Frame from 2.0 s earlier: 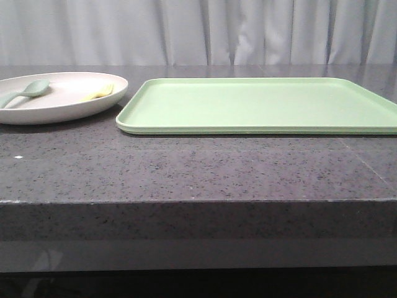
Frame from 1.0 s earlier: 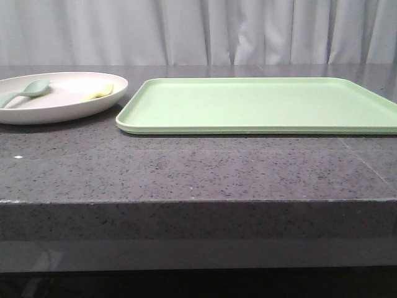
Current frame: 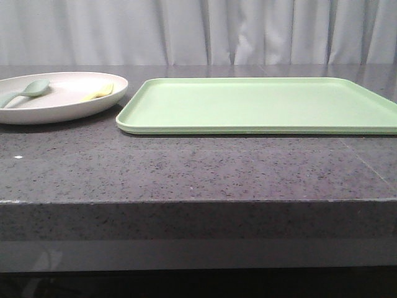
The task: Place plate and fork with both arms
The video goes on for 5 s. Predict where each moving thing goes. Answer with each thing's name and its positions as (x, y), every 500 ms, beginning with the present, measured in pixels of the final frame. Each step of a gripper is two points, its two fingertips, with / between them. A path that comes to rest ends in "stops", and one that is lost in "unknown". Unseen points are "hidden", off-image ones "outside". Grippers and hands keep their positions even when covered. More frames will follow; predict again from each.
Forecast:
pale pink plate: (55, 97) (55, 97) (55, 97) (55, 97) (55, 97) (55, 97) (55, 97) (55, 97) (78, 82) (138, 44) (207, 35)
yellow plastic fork: (97, 94) (97, 94) (97, 94) (97, 94) (97, 94) (97, 94) (97, 94) (97, 94) (121, 79) (181, 41) (247, 33)
grey-green spoon: (24, 93) (24, 93) (24, 93) (24, 93) (24, 93) (24, 93) (24, 93) (24, 93) (48, 78) (108, 41) (176, 31)
robot's left gripper: outside outside outside outside outside outside outside outside outside (42, 43)/(43, 42) (144, 41)/(146, 40)

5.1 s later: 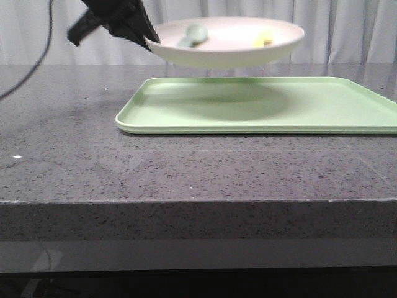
pale pink plate: (225, 42) (257, 82) (255, 91) stops
yellow plastic fork: (262, 40) (288, 83) (286, 93) stops
grey-green spoon: (192, 38) (219, 77) (217, 85) stops
robot's left gripper: (158, 52)/(160, 51) (192, 90)/(194, 89) (188, 98)/(194, 95) (173, 52)/(195, 43) outside outside outside outside outside outside outside
robot's right gripper: outside outside outside outside outside outside outside outside (329, 3)/(353, 4) (303, 56)/(327, 58) (289, 84)/(312, 86)

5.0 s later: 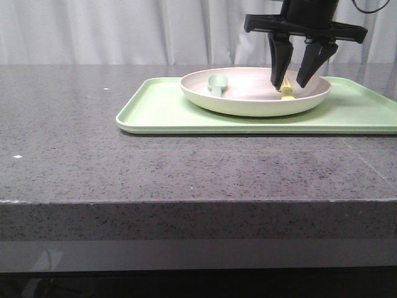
yellow plastic fork: (286, 92) (286, 92) (285, 93) (285, 83) (305, 71) (355, 82) (369, 102) (370, 105) stops
robot's right gripper: (289, 84)/(312, 86) (292, 80)/(314, 84) (287, 94)/(308, 98) (290, 94)/(299, 96) (292, 43)/(301, 45) (365, 59)/(375, 61) (370, 102)/(377, 104) (369, 102)/(384, 104) (372, 69)/(394, 72) outside outside

